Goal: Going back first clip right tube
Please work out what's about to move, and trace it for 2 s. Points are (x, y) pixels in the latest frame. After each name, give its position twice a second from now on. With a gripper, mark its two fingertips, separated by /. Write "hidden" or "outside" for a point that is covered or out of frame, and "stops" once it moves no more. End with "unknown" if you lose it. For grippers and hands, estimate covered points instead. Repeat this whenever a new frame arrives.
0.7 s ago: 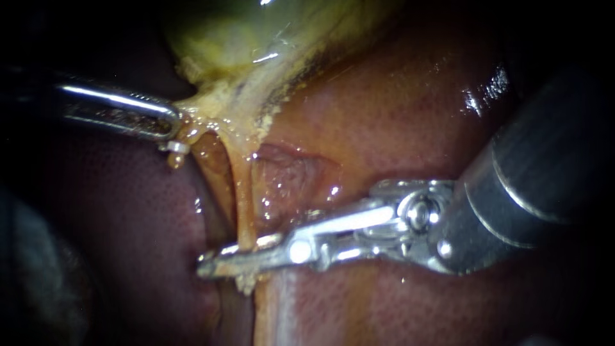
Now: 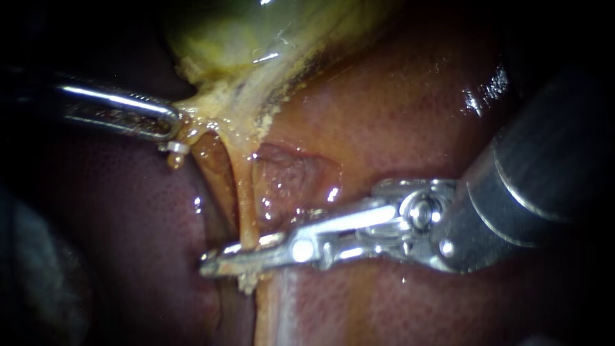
white surgical clip: (239, 259) (253, 246) (254, 244) (253, 244) (270, 250)
gallbladder with attached tubes: (267, 60) (267, 60) (267, 60) (267, 60) (283, 62)
left gripper: (182, 118)/(179, 130) (182, 118)/(179, 130) (181, 118)/(178, 130) (180, 118)/(177, 130) (219, 125)/(214, 138)
right gripper: (205, 257)/(203, 270) (254, 213)/(218, 253) (306, 188)/(282, 243) (358, 167)/(357, 235) (365, 170)/(366, 239)

